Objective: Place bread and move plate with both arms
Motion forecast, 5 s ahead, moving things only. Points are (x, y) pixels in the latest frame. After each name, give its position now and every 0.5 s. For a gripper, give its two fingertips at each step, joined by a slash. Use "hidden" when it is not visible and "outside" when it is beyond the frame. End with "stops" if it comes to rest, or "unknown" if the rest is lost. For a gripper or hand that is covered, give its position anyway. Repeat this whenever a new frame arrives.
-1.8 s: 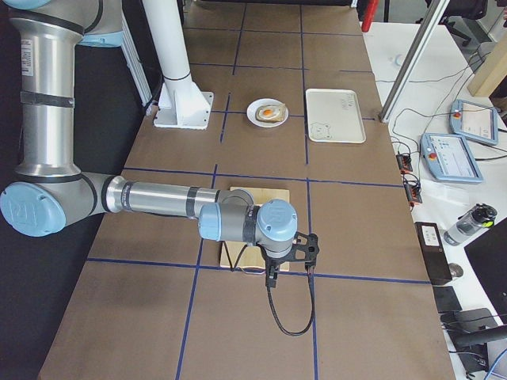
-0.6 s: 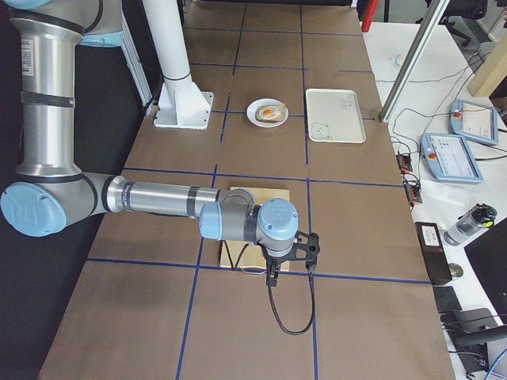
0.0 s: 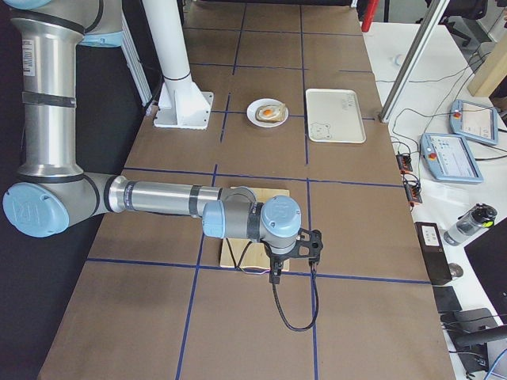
robot's right gripper: (280, 246)/(276, 275) (285, 239)/(282, 267) (286, 220)/(282, 246) (277, 213)/(273, 236) (272, 212)/(267, 232) (269, 218)/(265, 235) (267, 222)/(263, 237) (266, 225)/(264, 236) (266, 228)/(265, 230) (265, 225)/(265, 226) (266, 223)/(265, 224)

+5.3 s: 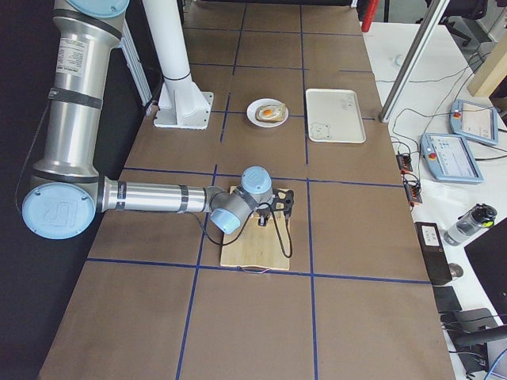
bread slice: (262, 210) hidden hidden hidden hidden (270, 112) hidden hidden hidden (270, 112) hidden
robot's left gripper: outside outside outside outside outside outside outside outside outside/(292, 1) (295, 18)/(296, 19) (292, 42)/(296, 41)
robot's right gripper: (268, 216)/(268, 217) (271, 203)/(271, 204) (292, 164)/(292, 165) (298, 110)/(298, 111) (281, 96)/(281, 96) (273, 107)/(272, 107) (271, 113)/(271, 114) (273, 107)/(271, 116) (290, 100)/(285, 119) (295, 116)/(294, 133) (297, 138)/(302, 154)

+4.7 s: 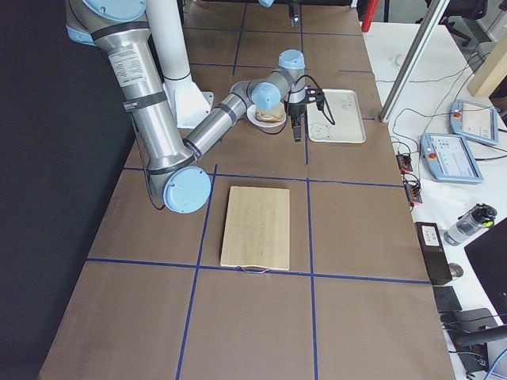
bread slice: (270, 112) hidden hidden hidden (270, 112) (270, 112) (270, 112) (270, 112) (273, 109) (278, 104) (283, 99)
white plate with egg toast: (268, 112) (268, 112) (268, 112) (268, 112) (268, 112) (268, 112) (268, 112) (268, 112) (270, 110) (275, 105) (280, 100)
robot's left gripper: (294, 27)/(297, 27) (286, 55)/(291, 53) (273, 75)/(278, 72) (266, 90)/(270, 89) (264, 97)/(267, 96) (262, 100)/(265, 99) (262, 103)/(265, 102) (262, 105)/(265, 105) (263, 103)/(264, 103) (264, 97)/(264, 97) (273, 92)/(273, 91)
robot's right gripper: (296, 125)/(298, 141) (295, 148)/(301, 165) (296, 154)/(301, 172) (294, 160)/(300, 179) (291, 164)/(297, 183) (291, 164)/(297, 183) (292, 165)/(297, 184) stops

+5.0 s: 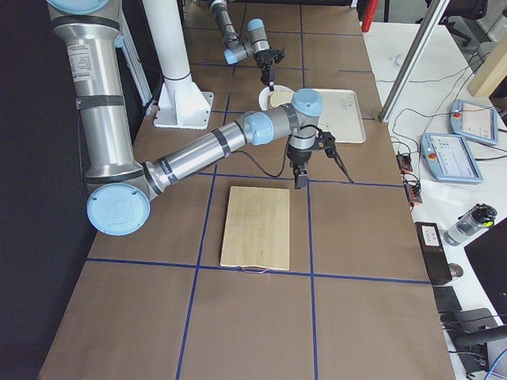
bread slice: (283, 99) (311, 99) (331, 100) (337, 102) (341, 104) stops
white plate with egg toast: (279, 100) (307, 101) (327, 102) (332, 105) (337, 107) stops
robot's left gripper: (273, 92)/(273, 91) (291, 91)/(292, 91) (316, 98)/(317, 97) (324, 102)/(324, 102) (319, 100)/(328, 94) (312, 79)/(322, 76) (303, 44)/(308, 50) (300, 12)/(300, 21) outside/(294, 7) outside/(286, 4) outside/(282, 2)
robot's right gripper: (293, 168)/(297, 188) (293, 168)/(298, 189) (293, 169)/(298, 190) (293, 171)/(297, 191) (293, 171)/(298, 191) (293, 172)/(298, 193) (295, 178)/(299, 199) (287, 195)/(291, 219) (265, 219)/(267, 246) (255, 229)/(254, 256) (255, 229)/(255, 256)

